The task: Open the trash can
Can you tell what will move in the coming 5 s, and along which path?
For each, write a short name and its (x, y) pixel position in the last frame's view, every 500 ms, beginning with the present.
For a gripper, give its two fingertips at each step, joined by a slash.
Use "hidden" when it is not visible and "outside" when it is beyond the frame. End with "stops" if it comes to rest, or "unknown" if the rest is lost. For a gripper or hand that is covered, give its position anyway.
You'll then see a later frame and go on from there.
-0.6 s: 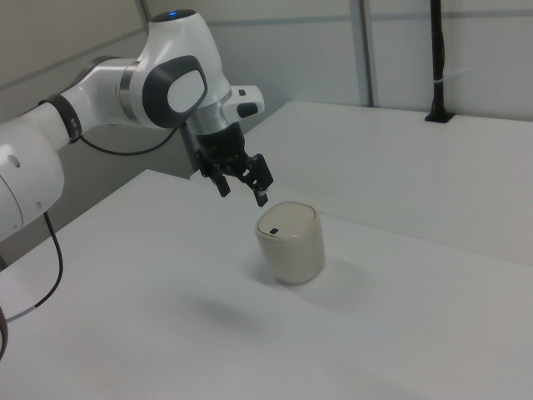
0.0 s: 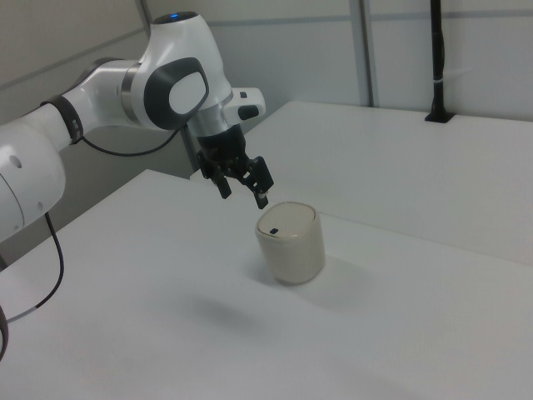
cream trash can lid: (286, 219) (286, 219) (286, 219) (286, 219) (286, 220) (288, 216) (291, 210) (293, 197) (294, 188) stops
gripper: (264, 206)/(230, 197) (262, 215)/(242, 208) (259, 212)/(258, 212) (266, 216)/(266, 216) (271, 228)/(271, 227) (275, 231)/(275, 231) (274, 215)/(274, 215) (265, 210)/(253, 205) (271, 218)/(241, 208) (279, 220)/(247, 210) (280, 220)/(247, 210)

